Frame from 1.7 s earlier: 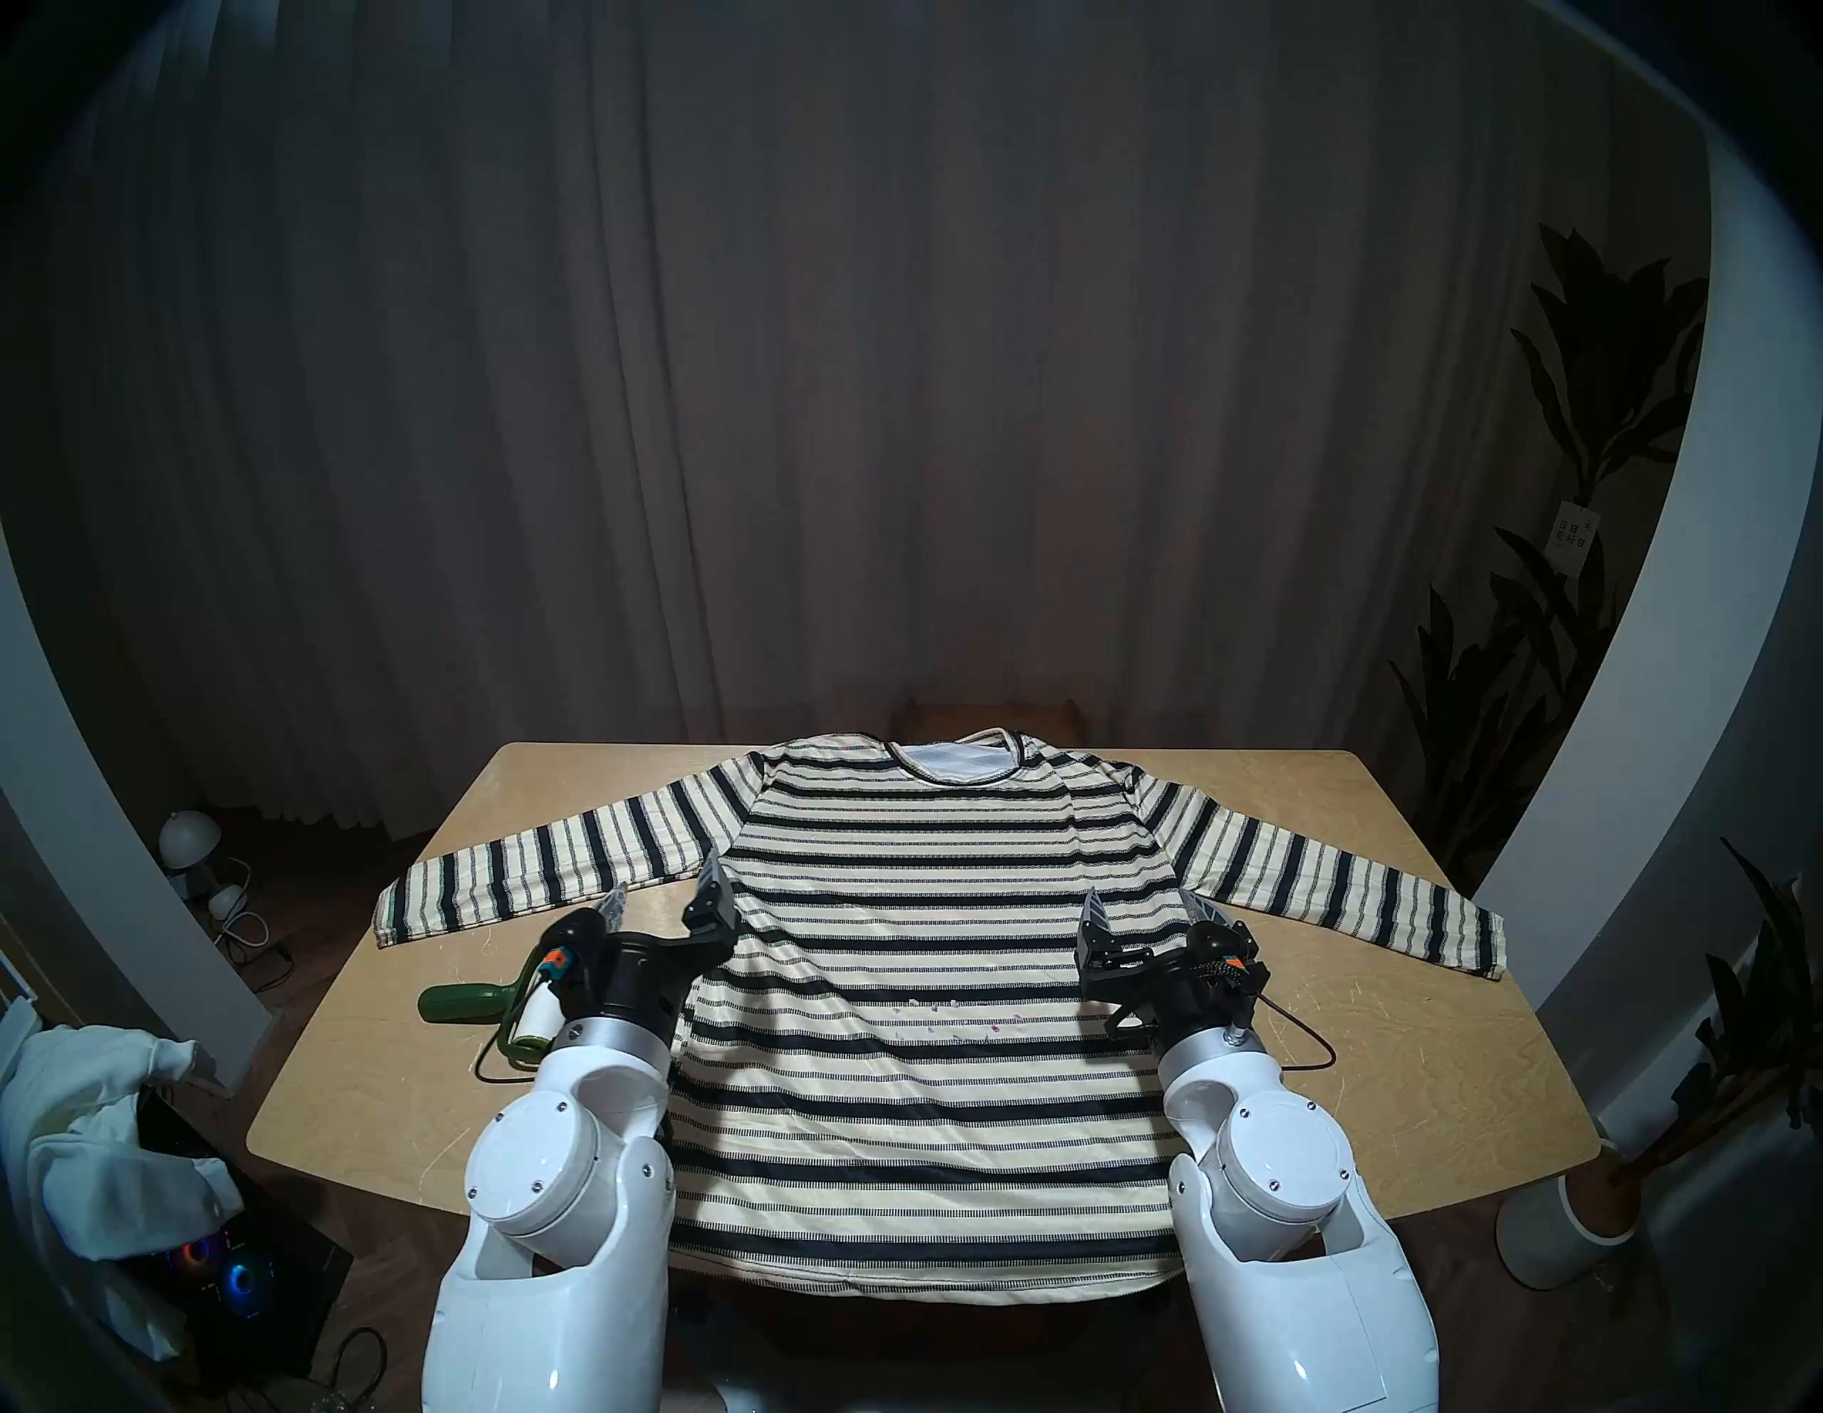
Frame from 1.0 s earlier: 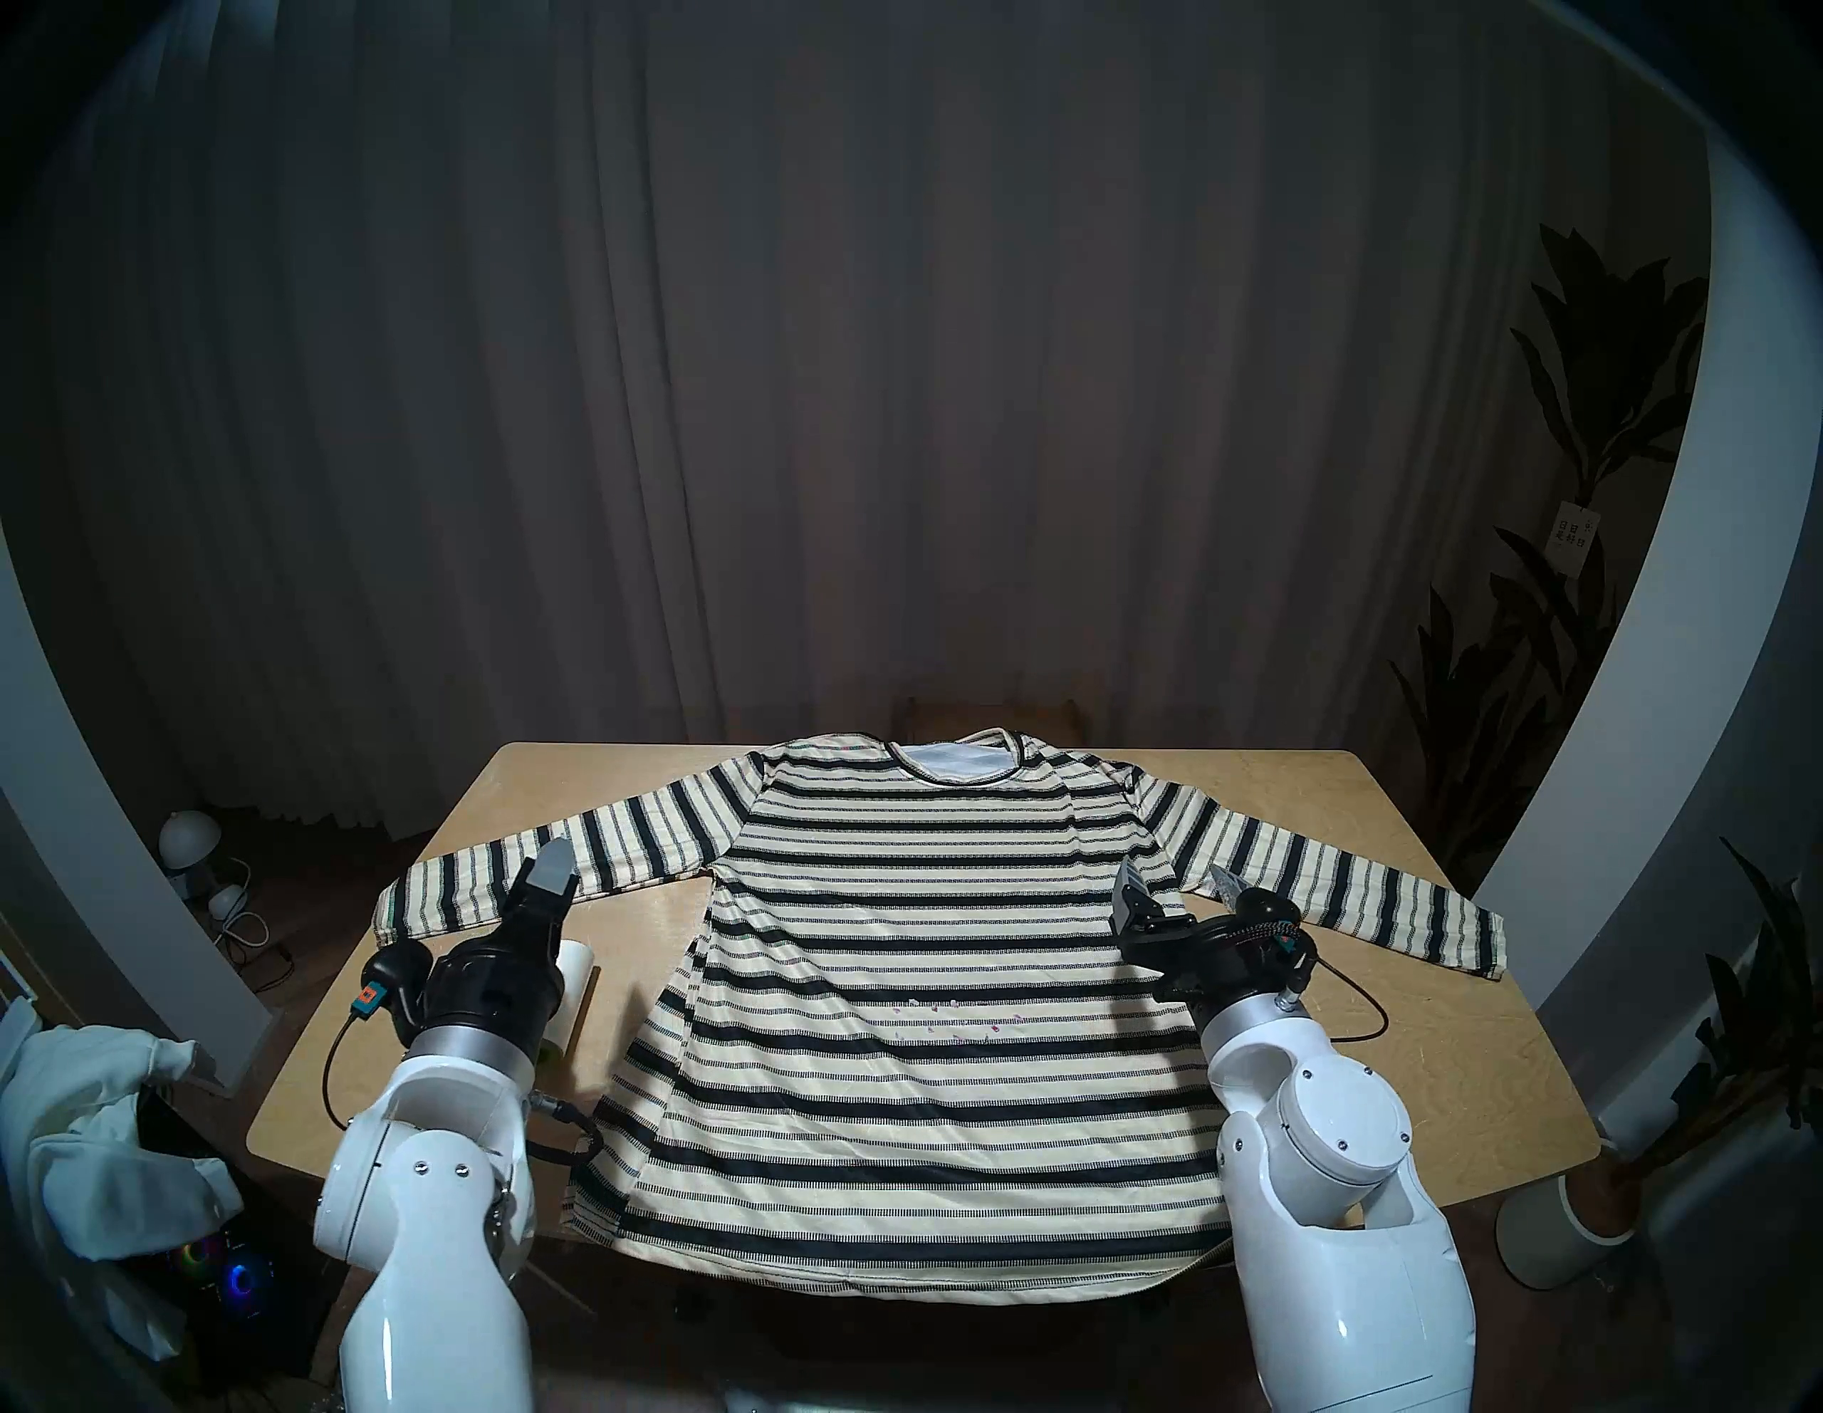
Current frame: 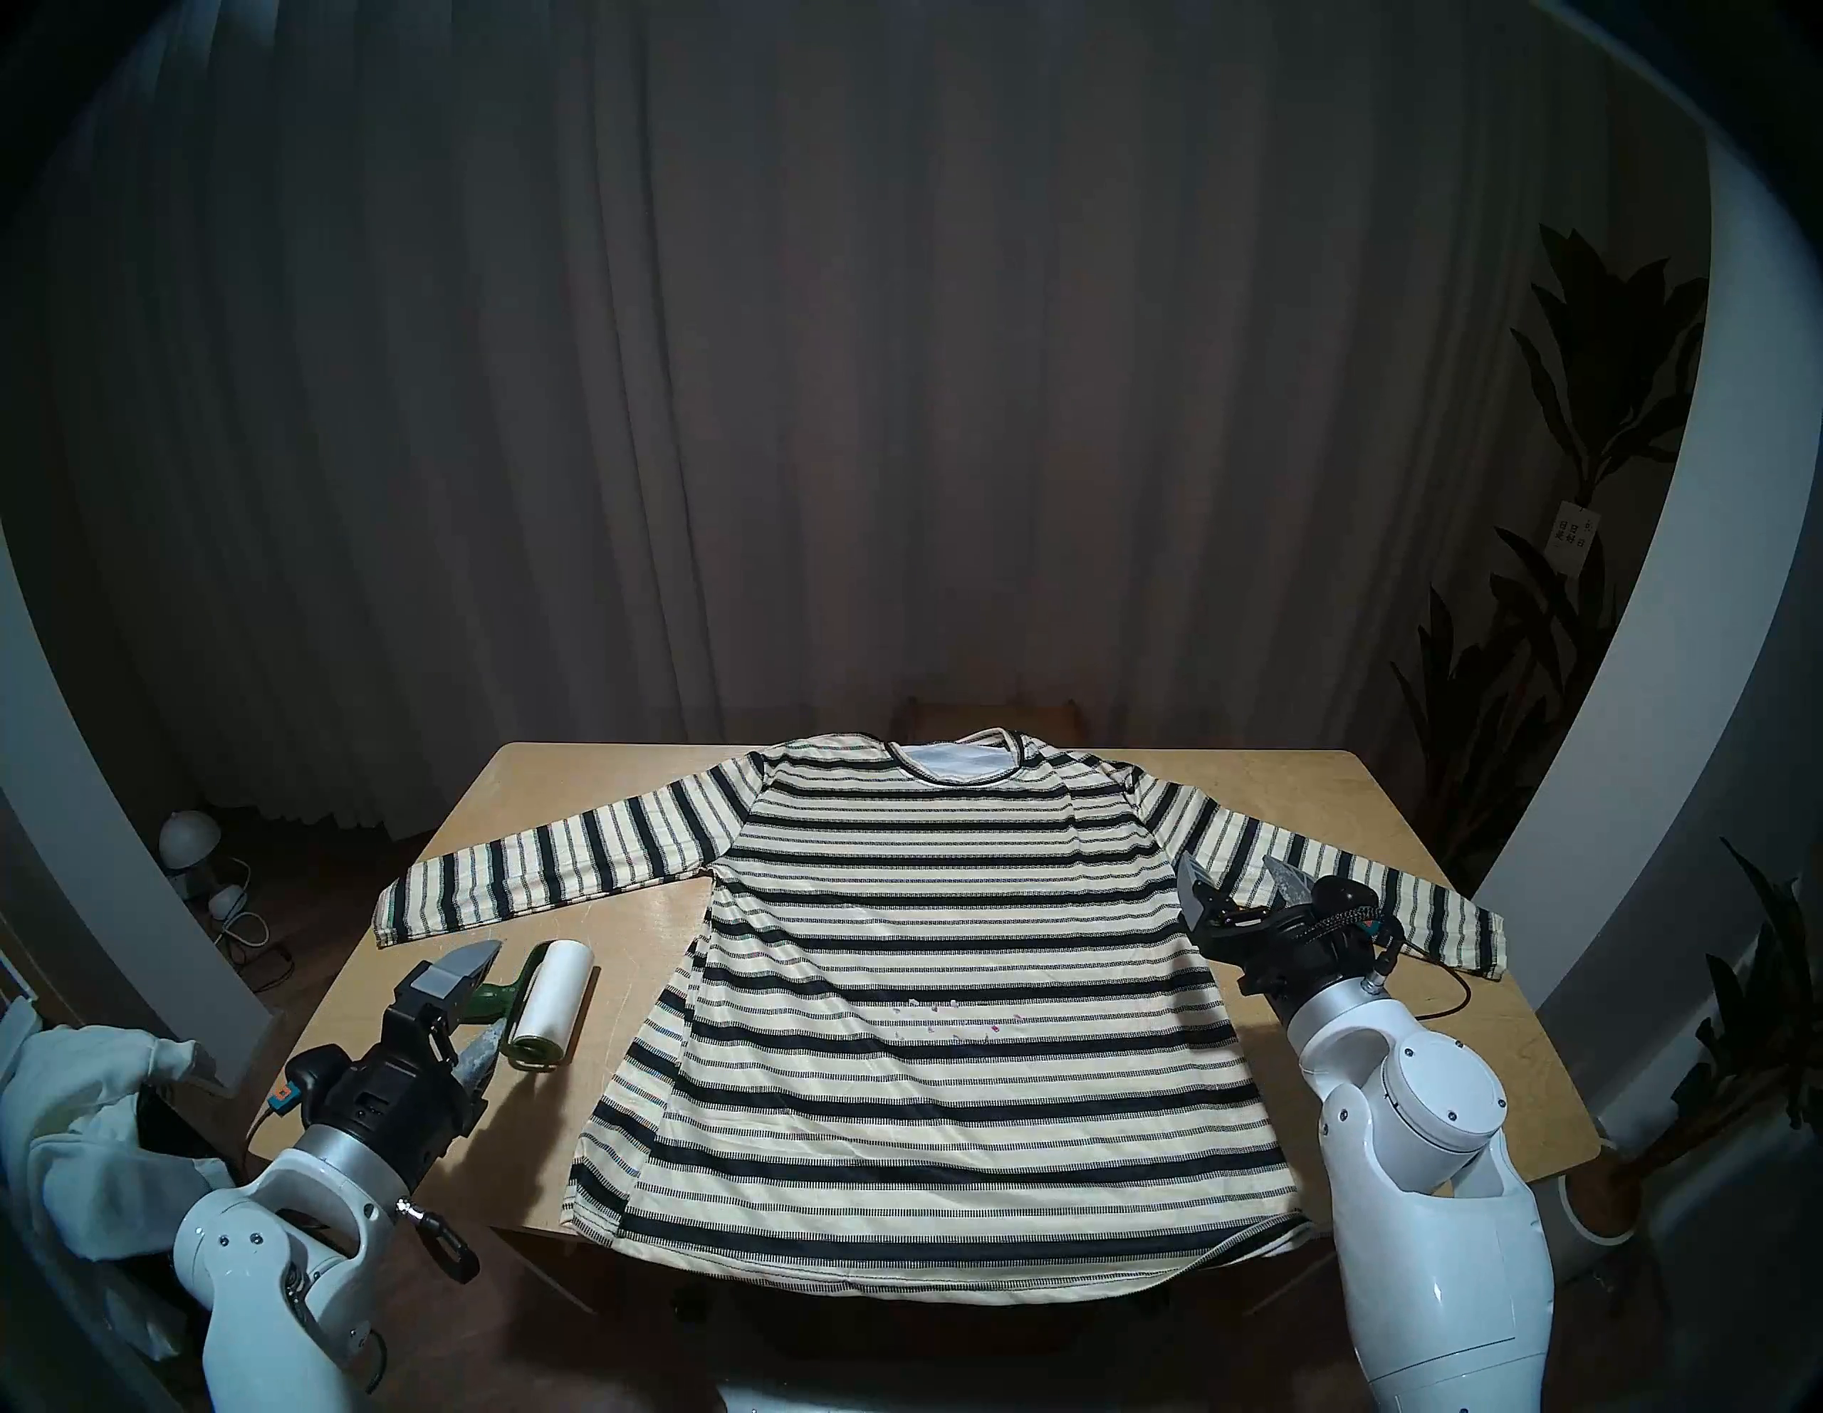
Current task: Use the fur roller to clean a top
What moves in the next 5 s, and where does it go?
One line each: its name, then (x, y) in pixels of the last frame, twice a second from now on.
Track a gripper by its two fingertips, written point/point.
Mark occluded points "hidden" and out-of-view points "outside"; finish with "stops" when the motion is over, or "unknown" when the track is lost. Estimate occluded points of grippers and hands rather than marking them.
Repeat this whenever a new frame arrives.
green-handled lint roller: (521, 1003) (521, 1003) (521, 1003) (521, 1003) (521, 1003) (521, 1003) (522, 1001) (523, 998) (524, 994) (525, 987) (527, 961)
robot's left gripper: (506, 1019)/(503, 947) (470, 1047)/(464, 975) (473, 1061)/(467, 989) (479, 1046)/(480, 975) (490, 1027)/(496, 958) (499, 1013)/(503, 944) (514, 995)/(516, 934) (520, 984)/(520, 926) (520, 980)/(520, 929) (521, 961)/(521, 948) (517, 943)/(516, 936)
robot's right gripper: (1259, 859)/(1184, 855) (1257, 860)/(1179, 859) (1249, 865)/(1169, 866) (1263, 840)/(1182, 839) (1290, 826)/(1205, 825) (1302, 822)/(1216, 820) (1284, 818)/(1197, 815) (1277, 806)/(1188, 804) (1279, 812)/(1190, 811) (1290, 818)/(1201, 816) (1288, 824)/(1202, 821)

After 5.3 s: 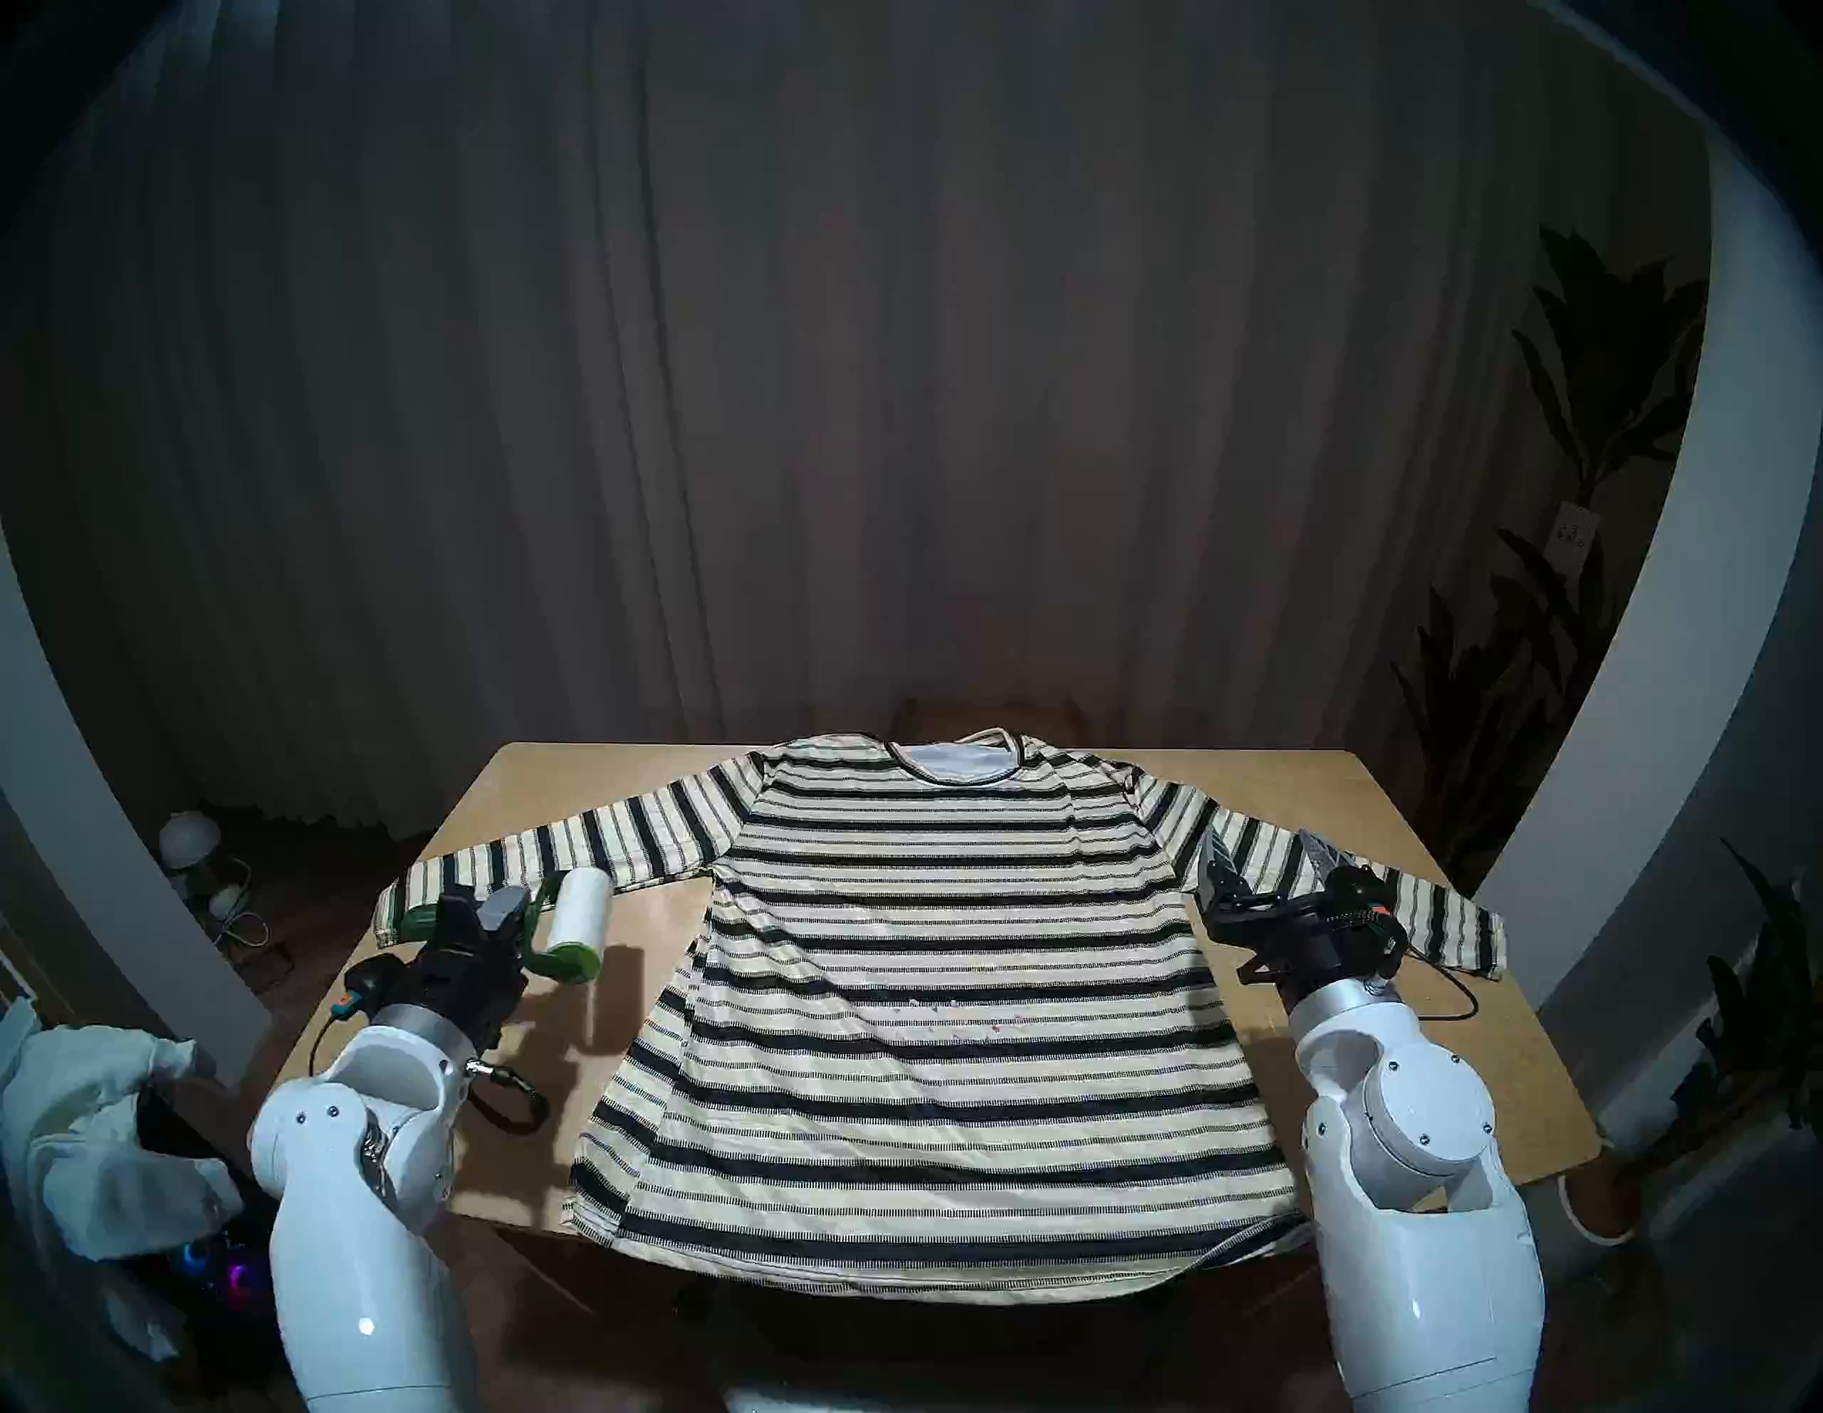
green-handled lint roller: (527, 923) (655, 880) (718, 895) (820, 909) (897, 917) (938, 934) (976, 948) (988, 957) (1000, 955) (1016, 961) (1031, 966)
robot's left gripper: (520, 902)/(519, 894) (659, 850)/(660, 843) (721, 859)/(724, 851) (823, 875)/(827, 868) (900, 880)/(905, 875) (932, 878)/(938, 873) (982, 908)/(989, 903) (979, 919)/(987, 914) (993, 918)/(1000, 914) (1015, 927)/(1023, 923) (1030, 931)/(1038, 927)
robot's right gripper: (1293, 830)/(1208, 827) (1303, 855)/(1224, 865) (1330, 893)/(1253, 907) (1319, 900)/(1241, 913) (1299, 905)/(1223, 925) (1307, 909)/(1230, 929) (1299, 917)/(1222, 935) (1293, 931)/(1217, 955) (1280, 917)/(1204, 941) (1271, 923)/(1197, 951) (1267, 911)/(1194, 941)

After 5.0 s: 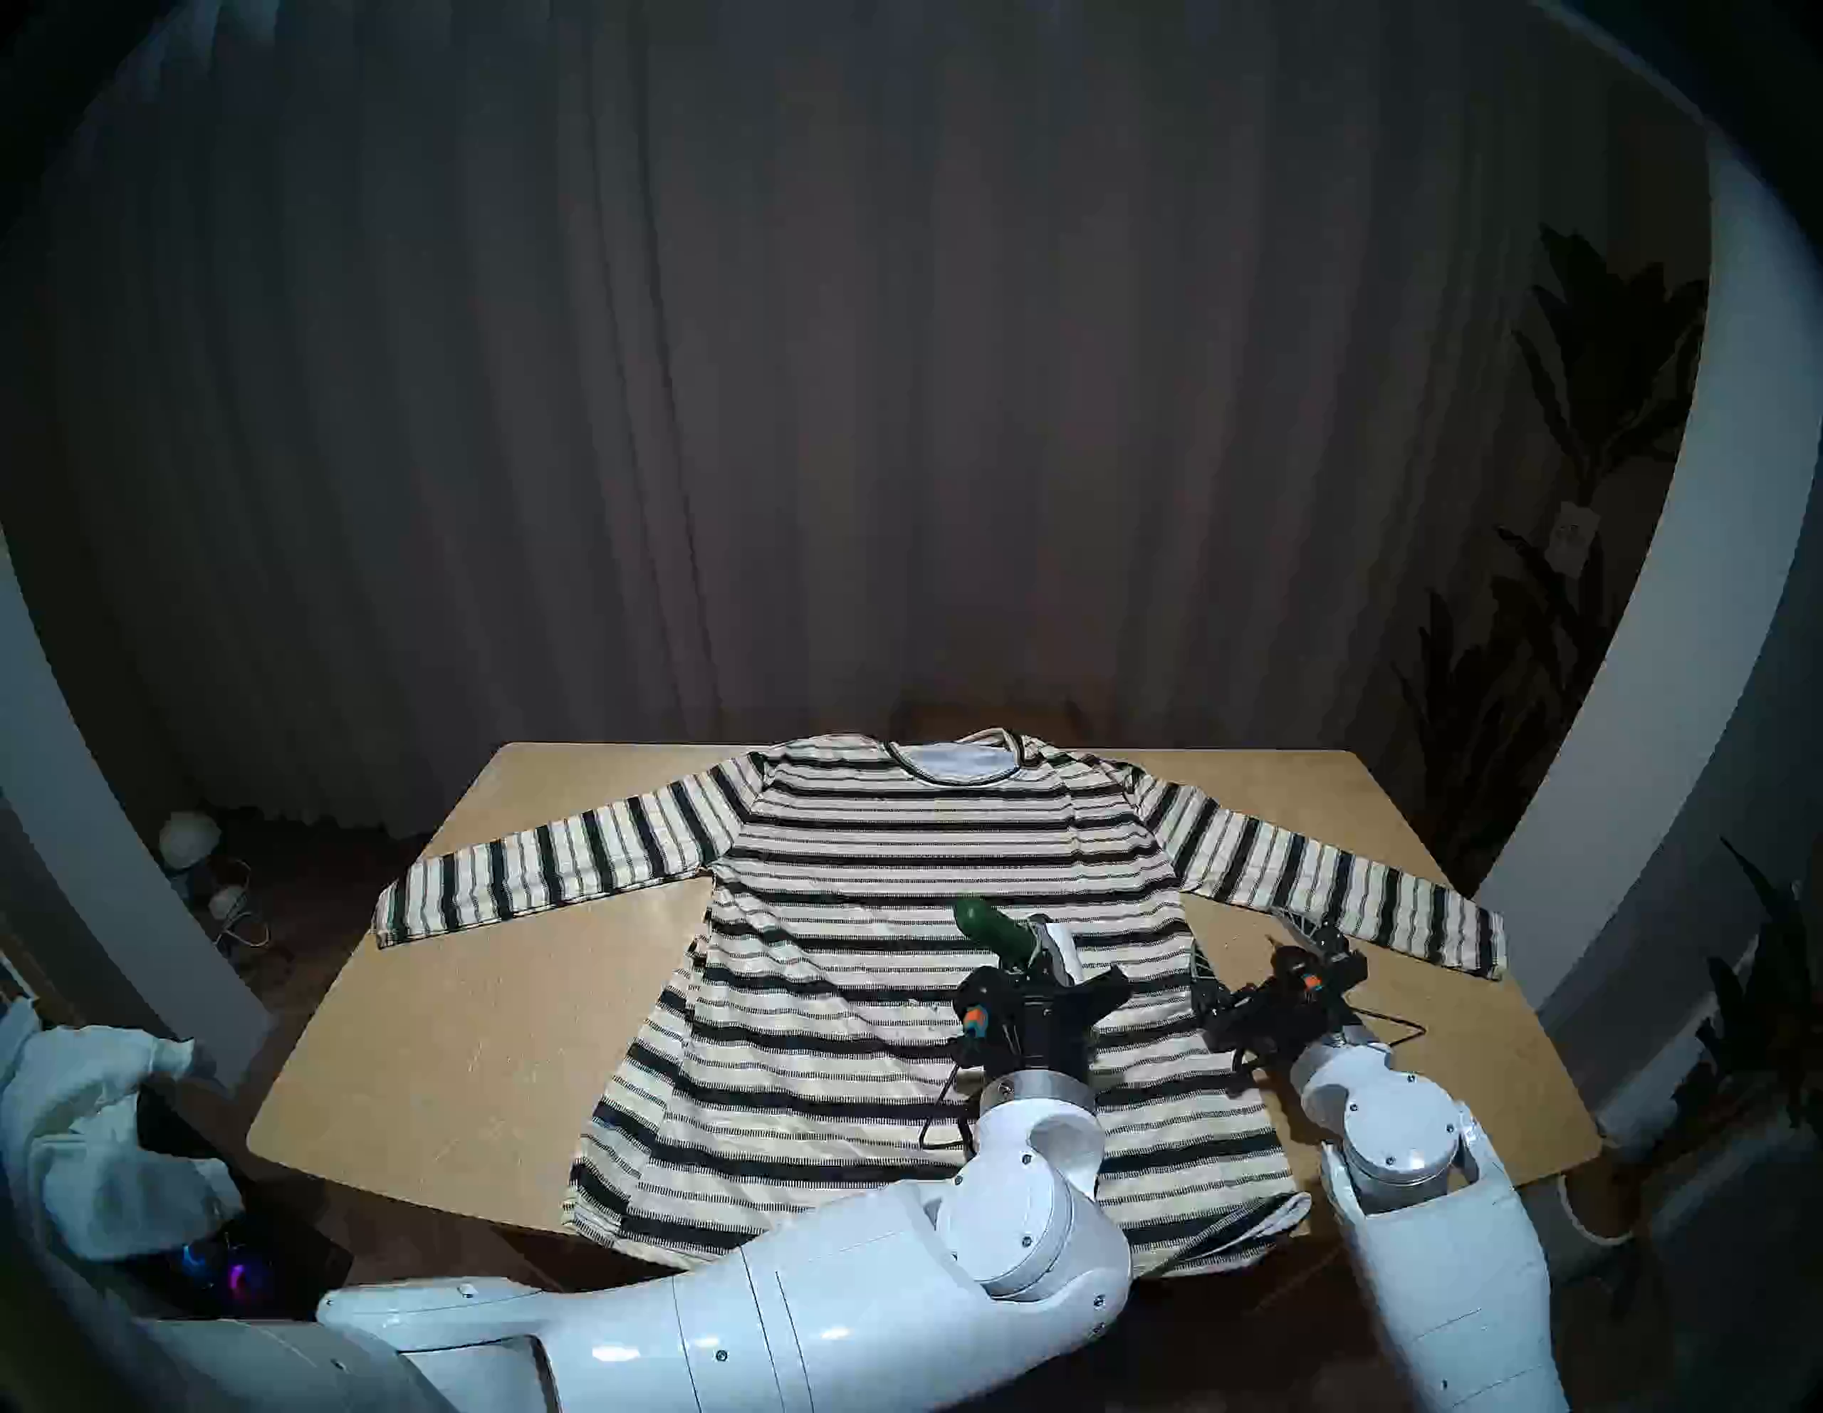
green-handled lint roller: (1031, 966) (1029, 960) (1027, 966) (1011, 971) (987, 971) (964, 971) (942, 969) (923, 966) (884, 966) (844, 967) (789, 960)
robot's left gripper: (1030, 931)/(1038, 927) (1023, 921)/(1030, 917) (1028, 939)/(1037, 936) (1019, 941)/(1027, 938) (989, 948)/(998, 945) (960, 953)/(968, 950) (936, 948)/(944, 944) (915, 945)/(922, 941) (877, 948)/(885, 943) (840, 955)/(847, 950) (781, 940)/(788, 935)

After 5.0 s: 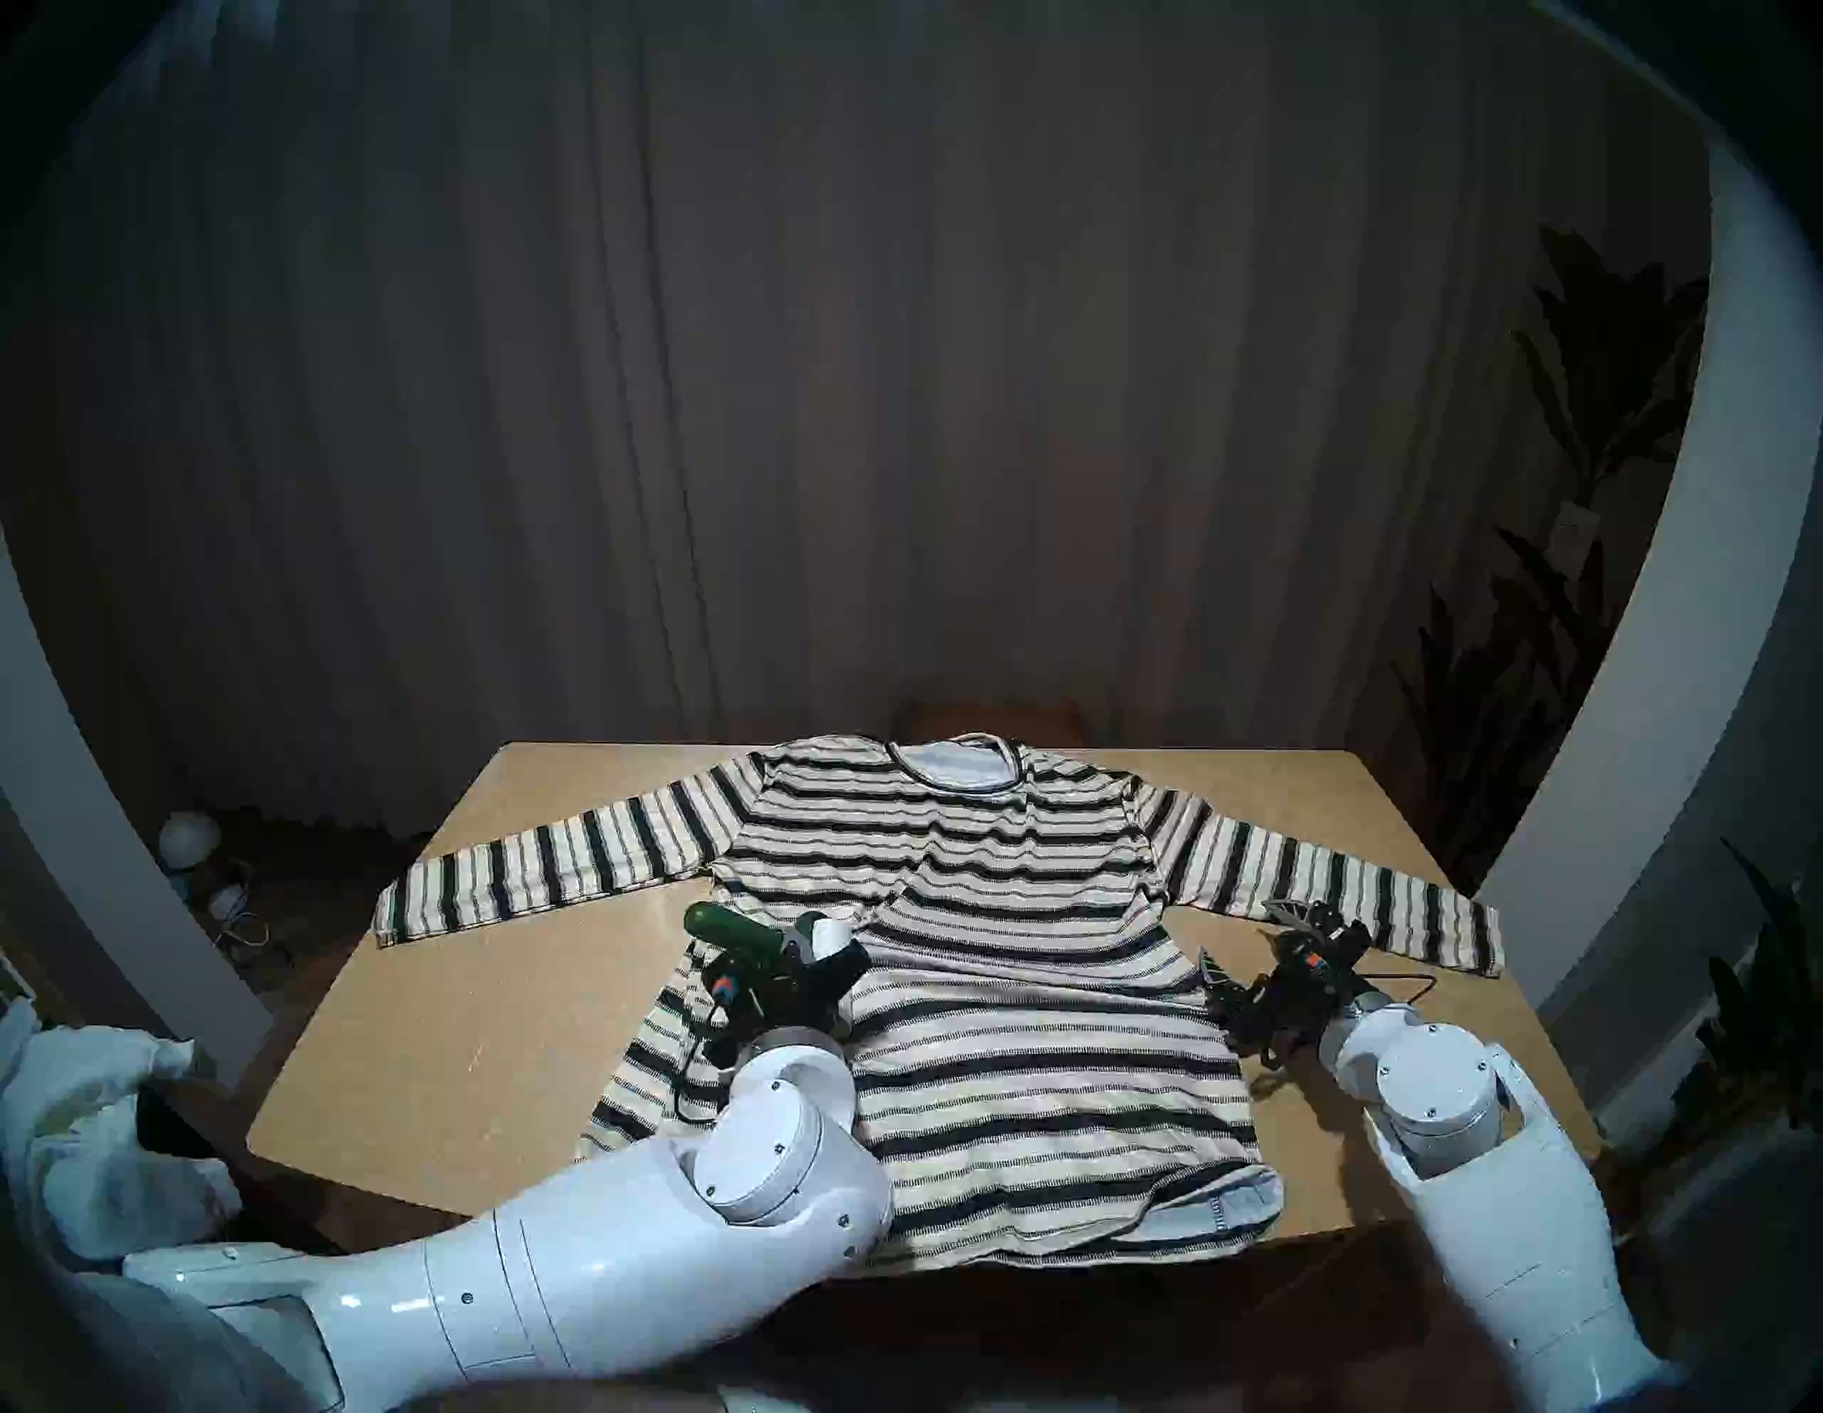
green-handled lint roller: (789, 960) (741, 954) (709, 952) (662, 932) (611, 921) (565, 921) (541, 910) stops
robot's left gripper: (781, 940)/(788, 935) (732, 933)/(740, 928) (701, 936)/(708, 931) (656, 911)/(662, 906) (617, 897)/(623, 892) (558, 905)/(563, 900) (527, 883)/(531, 879) stops
robot's right gripper: (1259, 908)/(1201, 952) (1260, 910)/(1203, 952) (1262, 910)/(1204, 952) (1264, 910)/(1205, 951) (1260, 911)/(1204, 950) (1260, 909)/(1205, 946) (1265, 910)/(1207, 940) (1256, 911)/(1189, 938) (1279, 873)/(1205, 894) (1266, 833)/(1191, 851) (1237, 838)/(1162, 855)

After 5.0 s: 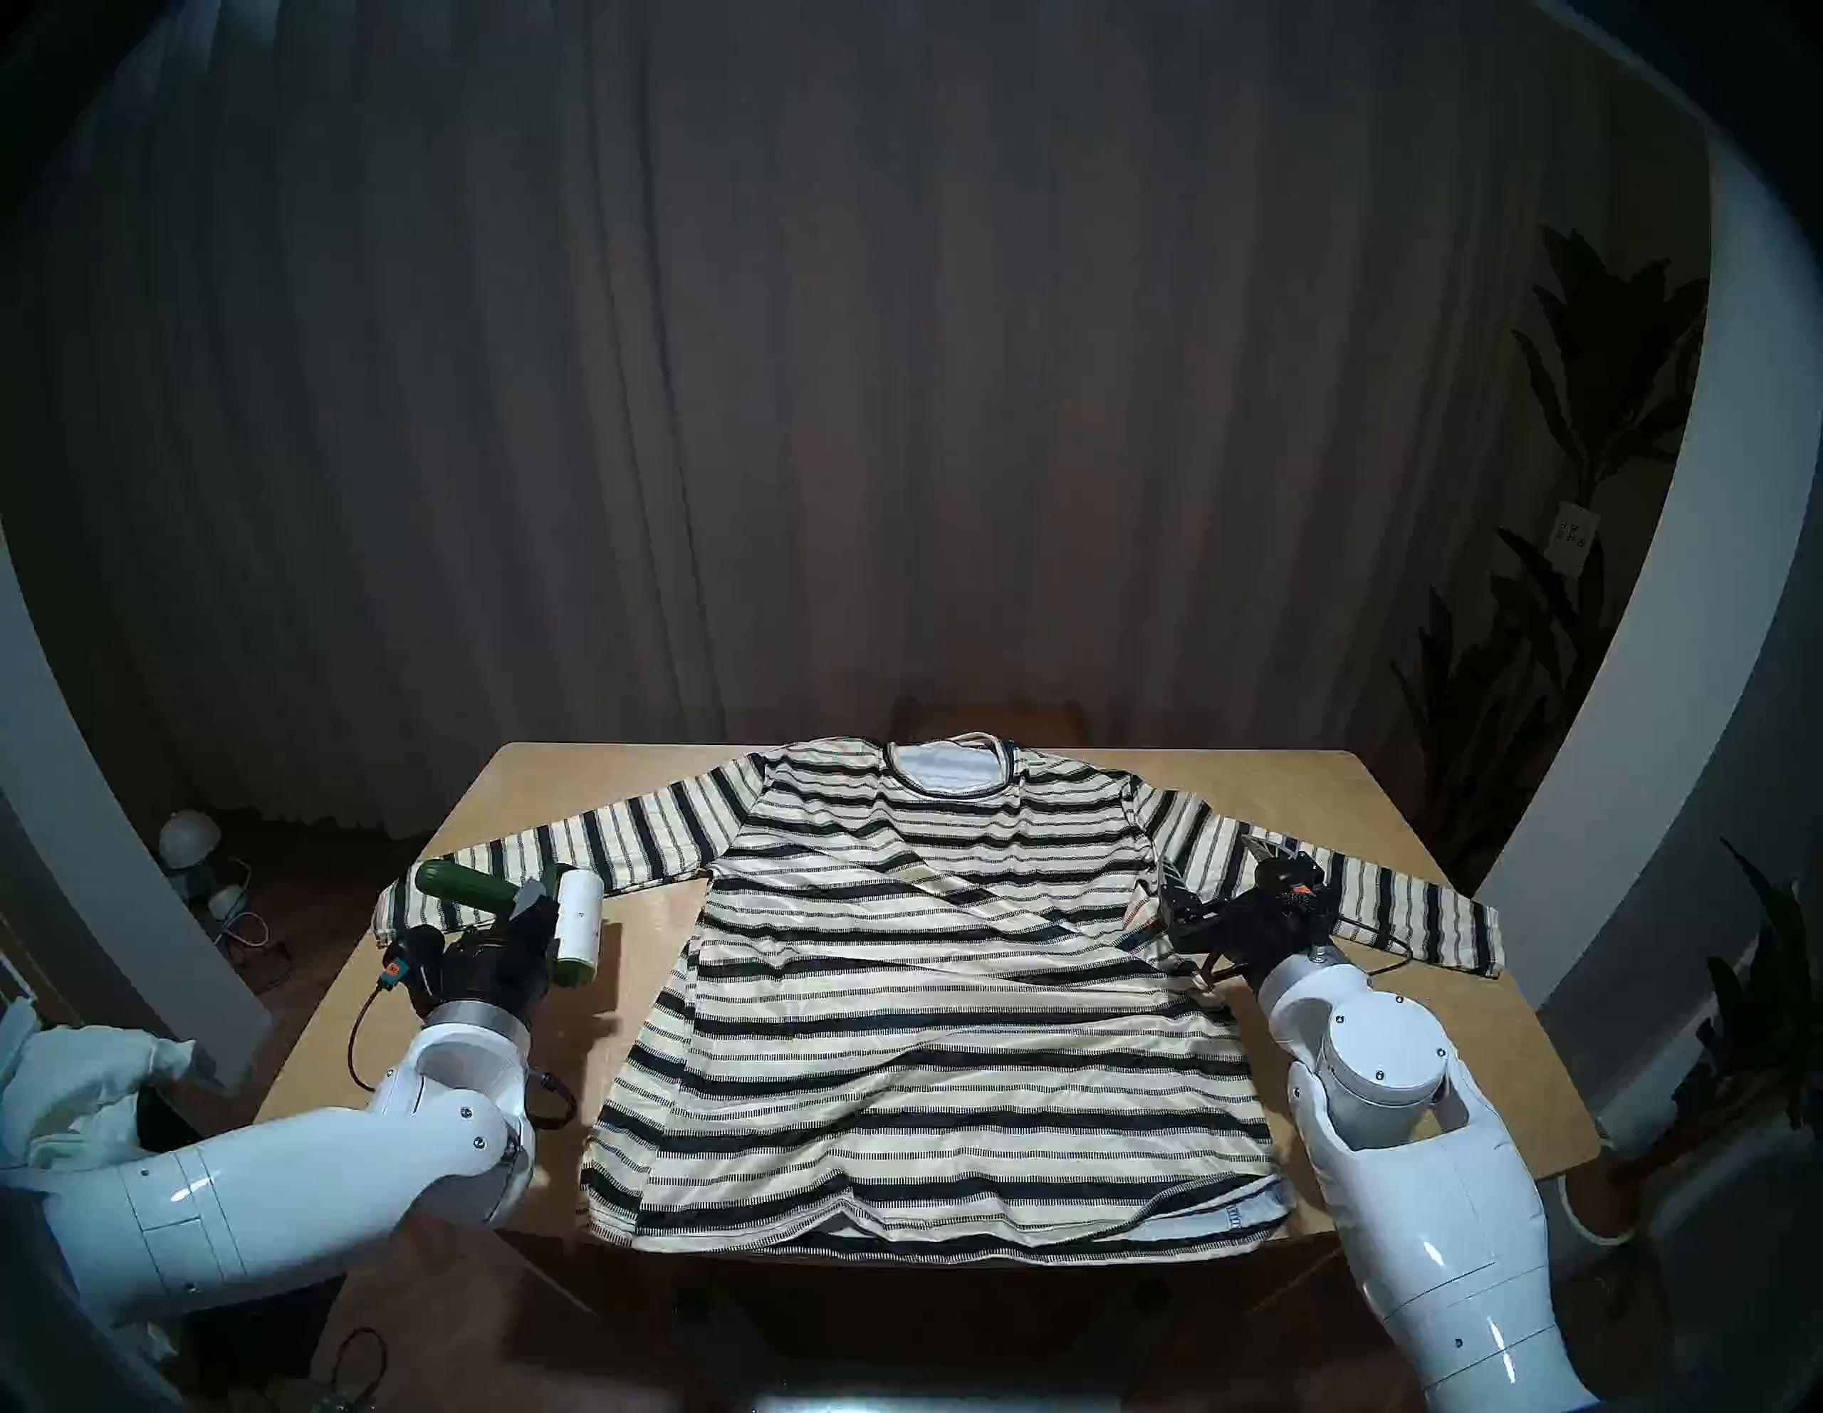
green-handled lint roller: (530, 909) (541, 917) (547, 928) (529, 920) (495, 901) (468, 892) (472, 924) (478, 952) (488, 964) (495, 954) (505, 951)
robot's left gripper: (533, 887)/(536, 883) (547, 890)/(550, 886) (557, 908)/(559, 904) (545, 903)/(546, 899) (511, 890)/(510, 886) (455, 866)/(451, 862) (474, 900)/(471, 894) (484, 945)/(483, 940) (497, 950)/(496, 944) (505, 945)/(505, 940) (512, 940)/(509, 924)
robot's right gripper: (1237, 838)/(1162, 855) (1227, 841)/(1152, 857) (1207, 833)/(1130, 850) (1209, 811)/(1131, 828) (1227, 813)/(1148, 828) (1242, 833)/(1163, 844) (1254, 854)/(1175, 860) (1269, 862)/(1190, 865) (1283, 881)/(1204, 884) (1293, 884)/(1214, 884) (1300, 849)/(1219, 851)

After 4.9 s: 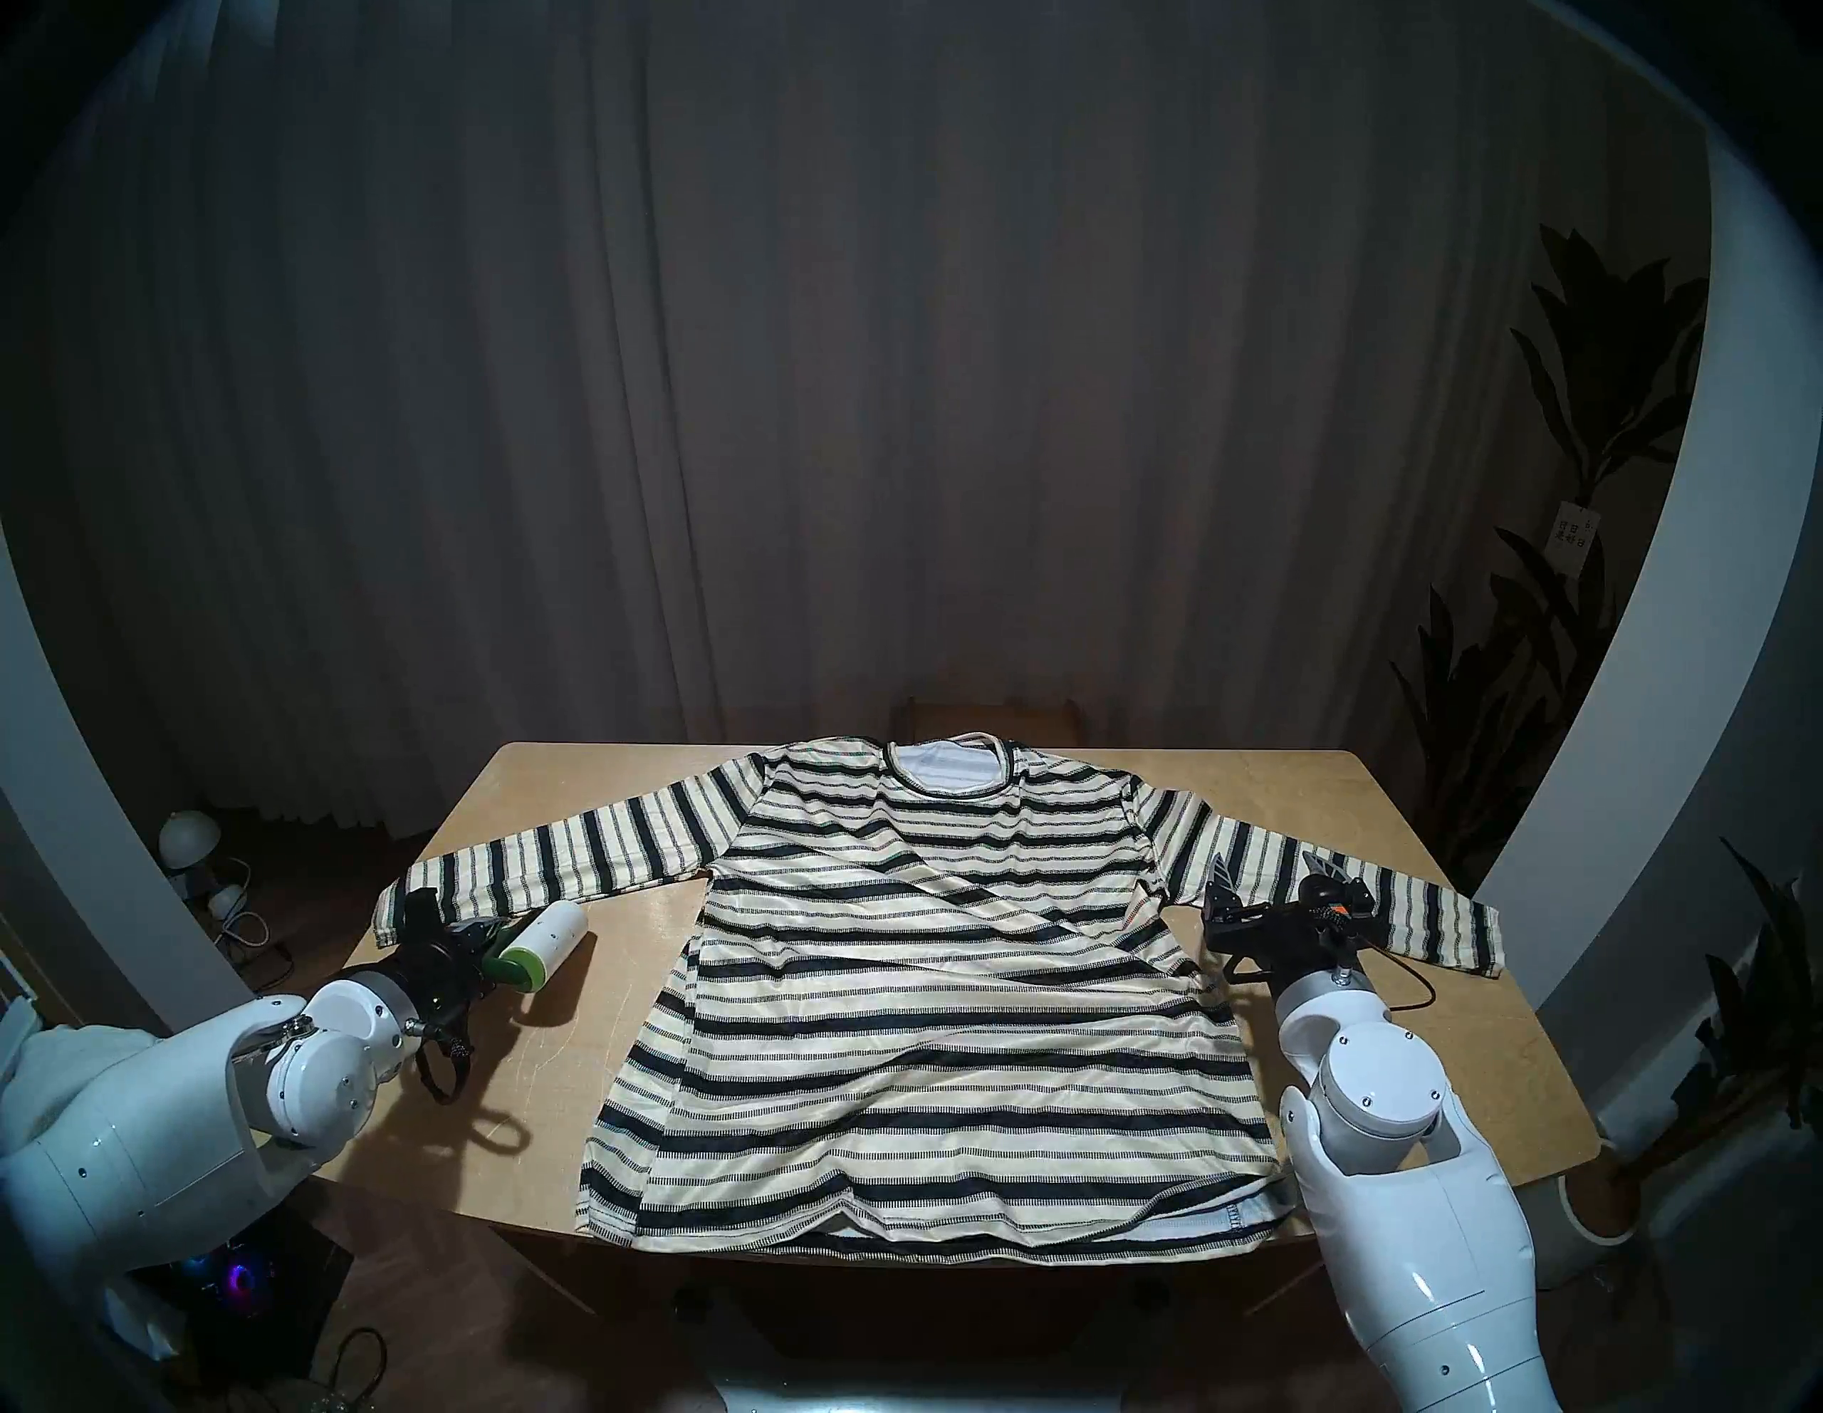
green-handled lint roller: (504, 943) (510, 983) stops
robot's left gripper: (513, 934)/(512, 926) (510, 964)/(508, 927) (469, 1001)/(470, 922) (385, 967)/(400, 888) (368, 801)/(394, 734) (413, 745)/(455, 694) (435, 752)/(487, 717) (429, 766)/(487, 741) (400, 784)/(465, 766) (369, 784)/(439, 773) (356, 786)/(429, 780)
robot's right gripper: (1299, 854)/(1218, 855) (1314, 839)/(1231, 841) (1285, 811)/(1200, 815) (1275, 815)/(1193, 817) (1225, 775)/(1145, 777) (1170, 750)/(1091, 754) (1148, 734)/(1071, 738) (1137, 730)/(1061, 735) (1130, 737)/(1056, 742) (1113, 765)/(1041, 769) (1099, 760)/(1027, 765)

